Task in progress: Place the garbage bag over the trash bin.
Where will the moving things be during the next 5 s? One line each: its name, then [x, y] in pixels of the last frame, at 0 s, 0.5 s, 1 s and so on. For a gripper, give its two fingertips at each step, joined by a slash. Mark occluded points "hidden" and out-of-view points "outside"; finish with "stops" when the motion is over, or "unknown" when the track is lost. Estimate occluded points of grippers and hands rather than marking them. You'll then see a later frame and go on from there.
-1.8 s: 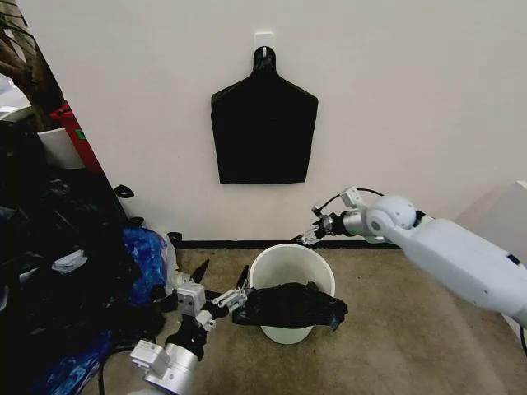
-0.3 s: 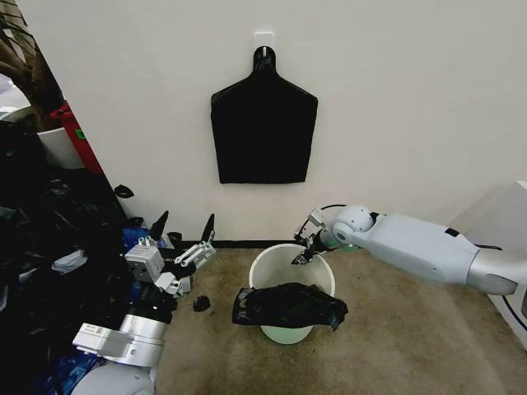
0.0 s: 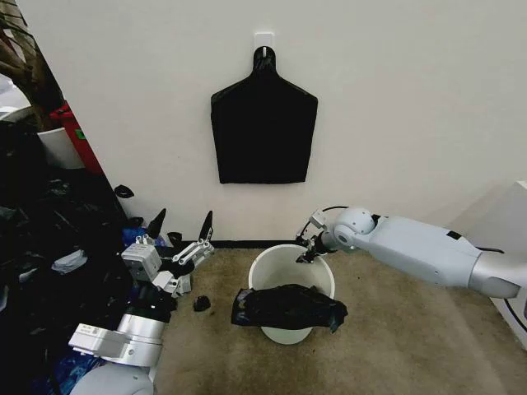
white plastic trash bin: [291, 294] [296, 271] [301, 270] [302, 278] [297, 286] [293, 290] stops
black garbage bag: [288, 307] [283, 286] [279, 274] [276, 275] [271, 283] [268, 287] stops
robot's left gripper: [165, 213]/[208, 215] [162, 215]/[205, 215] [159, 214]/[202, 214] [159, 217]/[201, 216] [143, 222]/[185, 217] [143, 222]/[185, 216] [144, 222]/[185, 216] [134, 228]/[174, 223] [140, 247]/[177, 246] [147, 247]/[184, 247] [168, 251]/[204, 254]
robot's right gripper: [298, 258]/[297, 260] [311, 247]/[311, 247] [329, 248]/[329, 248] [333, 274]/[333, 274] [327, 290]/[326, 289] [326, 294]/[324, 293] [339, 286]/[323, 278] [330, 262]/[302, 256] [296, 270]/[270, 266] [286, 274]/[272, 271] [280, 272]/[280, 272]

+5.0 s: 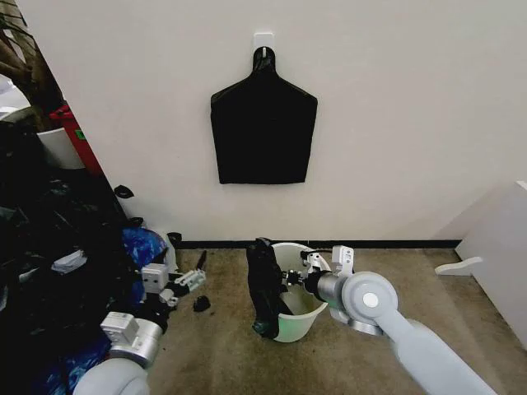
black garbage bag: [266, 288] [266, 288] [267, 287] [268, 286] [268, 286] [268, 286] [268, 286] [268, 286] [269, 286] [270, 284] [272, 278]
robot's left gripper: [168, 251]/[204, 254] [205, 270]/[235, 280] [206, 255]/[236, 262] [225, 263]/[255, 271] [224, 262]/[254, 266] [231, 267]/[260, 269] [235, 274]/[264, 275] [236, 279]/[264, 281] [245, 283]/[261, 284] [256, 289]/[259, 289] [258, 282]/[259, 282]
robot's right gripper: [280, 272]/[280, 272] [280, 270]/[280, 270] [279, 271]/[279, 271] [283, 269]/[283, 268] [284, 270]/[284, 270] [287, 270]/[287, 270] [289, 270]/[289, 270] [290, 271]/[290, 271] [290, 272]/[290, 272] [292, 272]/[292, 272] [293, 268]/[293, 268]

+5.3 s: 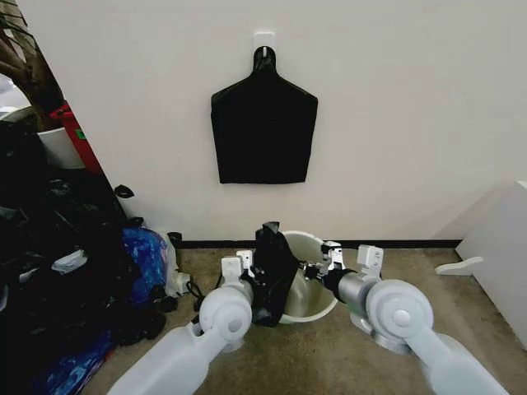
white plastic trash bin: [297, 278] [285, 263] [281, 258] [281, 256] [280, 256] [279, 257] [279, 257] [274, 257] [268, 258] stops
black garbage bag: [273, 274] [261, 261] [258, 256] [258, 254] [258, 254] [258, 254] [260, 255] [261, 256] [263, 253] [267, 254] [269, 256]
robot's left gripper: [256, 266]/[256, 266] [242, 253]/[242, 253] [233, 251]/[234, 251] [239, 244]/[239, 244] [240, 245]/[240, 245] [238, 244]/[239, 244] [237, 246]/[238, 246] [232, 246]/[233, 246] [225, 248]/[225, 248] stops
robot's right gripper: [297, 260]/[297, 260] [313, 242]/[313, 242] [314, 242]/[312, 242] [305, 246]/[286, 246] [304, 253]/[278, 249] [294, 251]/[283, 249] [293, 247]/[293, 247] [301, 245]/[301, 245] [311, 241]/[311, 241] [320, 238]/[320, 238] [319, 246]/[319, 246]

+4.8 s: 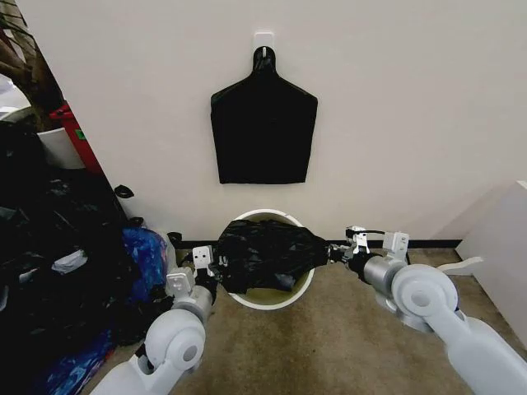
white plastic trash bin: [267, 259] [268, 263] [265, 260] [264, 258] [263, 249] [267, 250] [268, 251] [269, 251] [270, 247] [268, 241] [267, 239]
robot's left gripper: [224, 249]/[224, 248] [225, 250]/[226, 250] [223, 250]/[223, 250] [221, 251]/[222, 251] [220, 235]/[221, 235] [222, 238]/[222, 238] [224, 238]/[224, 238] [224, 237]/[225, 237] [224, 238]/[224, 238] [223, 231]/[224, 231] [222, 229]/[223, 229]
robot's right gripper: [321, 243]/[320, 243] [318, 249]/[317, 249] [346, 240]/[331, 239] [352, 246]/[324, 240] [318, 284]/[297, 261] [303, 260]/[273, 274] [291, 271]/[268, 288] [286, 273]/[278, 278] [280, 279]/[280, 279] [273, 304]/[273, 304] [280, 314]/[280, 314]

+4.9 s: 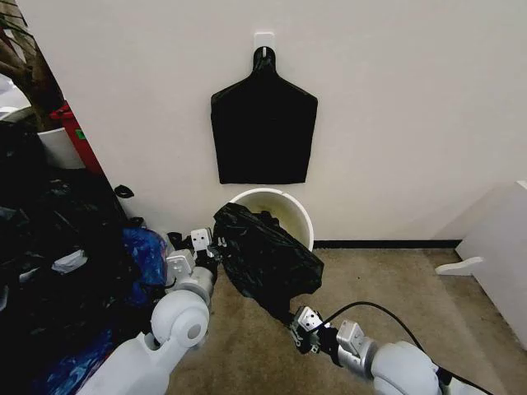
white plastic trash bin: [267, 239] [268, 239] [264, 239] [260, 240] [259, 243] [260, 250] [266, 258] [271, 262] [266, 261] stops
robot's left gripper: [222, 230]/[223, 230] [223, 231]/[224, 231] [215, 231]/[216, 231] [213, 234]/[214, 234] [214, 235]/[214, 235] [216, 242]/[216, 242] [221, 248]/[222, 248] [225, 251]/[226, 251] [224, 252]/[224, 252] stops
robot's right gripper: [276, 315]/[276, 315] [291, 304]/[290, 304] [292, 289]/[280, 303] [319, 249]/[289, 274] [335, 246]/[306, 267] [347, 237]/[317, 256] [353, 226]/[324, 243] [348, 227]/[321, 244] [348, 230]/[321, 249] [344, 227]/[317, 246] [321, 223]/[289, 244]

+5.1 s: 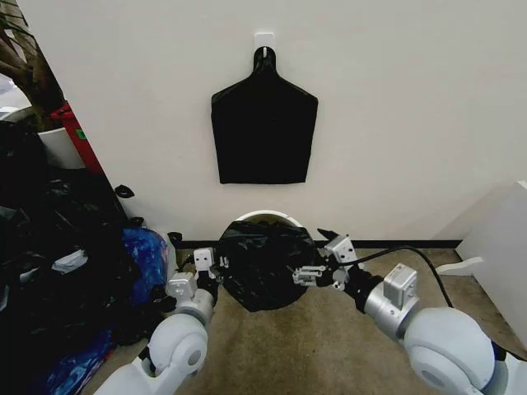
white plastic trash bin: [266, 260] [269, 258] [272, 260] [273, 267] [274, 273] [278, 279] [284, 281] [288, 285] [289, 285] [282, 279] [278, 276]
black garbage bag: [267, 264] [268, 261] [272, 263] [273, 267] [274, 271] [278, 270] [283, 272] [287, 277] [288, 279] [281, 275] [277, 273]
robot's left gripper: [224, 246]/[225, 246] [226, 242]/[227, 242] [228, 244]/[229, 244] [229, 248]/[230, 248] [230, 254]/[230, 254] [236, 254]/[236, 254] [240, 253]/[240, 253] [244, 254]/[245, 254] [246, 255]/[247, 255] [237, 257]/[238, 257] [236, 259]/[237, 259]
robot's right gripper: [313, 232]/[283, 254] [291, 241]/[265, 266] [286, 243]/[274, 256] [285, 243]/[285, 244] [287, 223]/[287, 223] [290, 205]/[290, 205] [294, 211]/[294, 211] [296, 218]/[296, 218] [299, 218]/[298, 220] [326, 207]/[315, 223] [348, 199]/[327, 215]

